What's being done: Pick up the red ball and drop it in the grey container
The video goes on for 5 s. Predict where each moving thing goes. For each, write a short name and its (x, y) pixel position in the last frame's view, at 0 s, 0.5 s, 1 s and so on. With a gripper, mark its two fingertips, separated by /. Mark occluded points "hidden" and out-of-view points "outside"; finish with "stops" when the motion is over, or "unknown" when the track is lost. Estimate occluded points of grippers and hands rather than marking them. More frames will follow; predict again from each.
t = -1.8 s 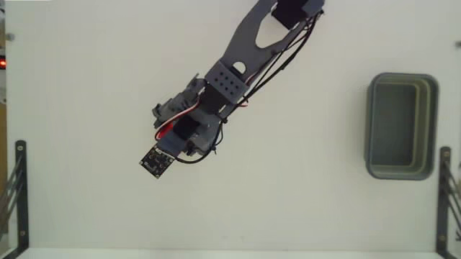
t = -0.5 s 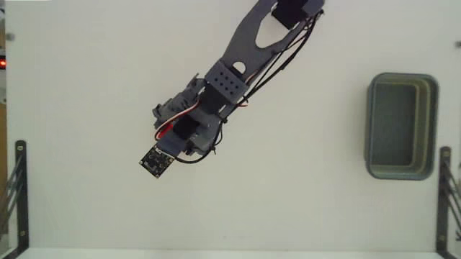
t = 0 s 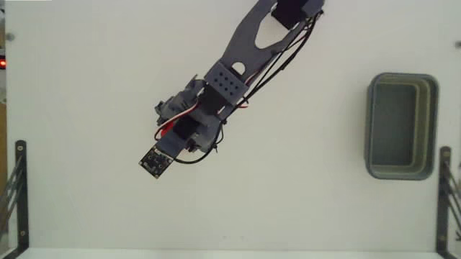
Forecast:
red ball: (175, 132) (173, 134) (171, 136) (169, 138) (168, 139) (167, 140) (167, 140) (171, 143) (198, 160) (249, 181) (310, 186)
gripper: (180, 147)/(202, 124) (178, 149)/(201, 125) (176, 152)/(200, 126) (173, 154)/(199, 128) (173, 154)/(199, 127) (173, 154)/(199, 127) (173, 154)/(199, 127) (173, 154)/(199, 127) (203, 172)/(223, 141) (259, 191)/(270, 155) (326, 191)/(324, 154)

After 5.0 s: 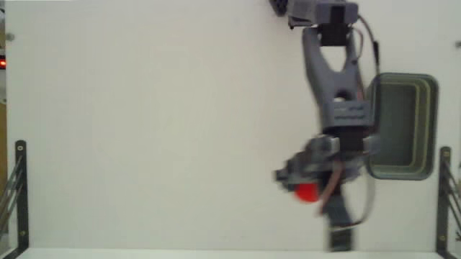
red ball: (310, 186) (372, 170) (399, 157) (415, 149) (414, 149) (407, 150) (389, 150) stops
gripper: (326, 191)/(324, 154) (388, 172)/(373, 136) (422, 149)/(398, 118) (431, 146)/(406, 115) (431, 146)/(406, 115) (431, 145)/(399, 105) (433, 144)/(389, 90) (433, 144)/(389, 90) (431, 144)/(387, 89) (415, 144)/(376, 86) (386, 141)/(356, 81)

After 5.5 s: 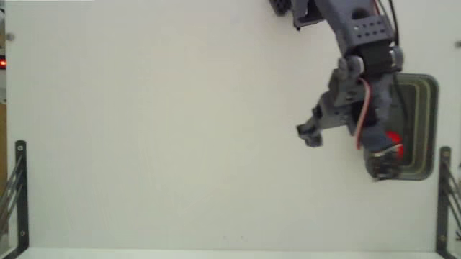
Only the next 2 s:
gripper: (354, 133)/(336, 71) (328, 121)/(321, 60) (315, 112)/(314, 53) stops

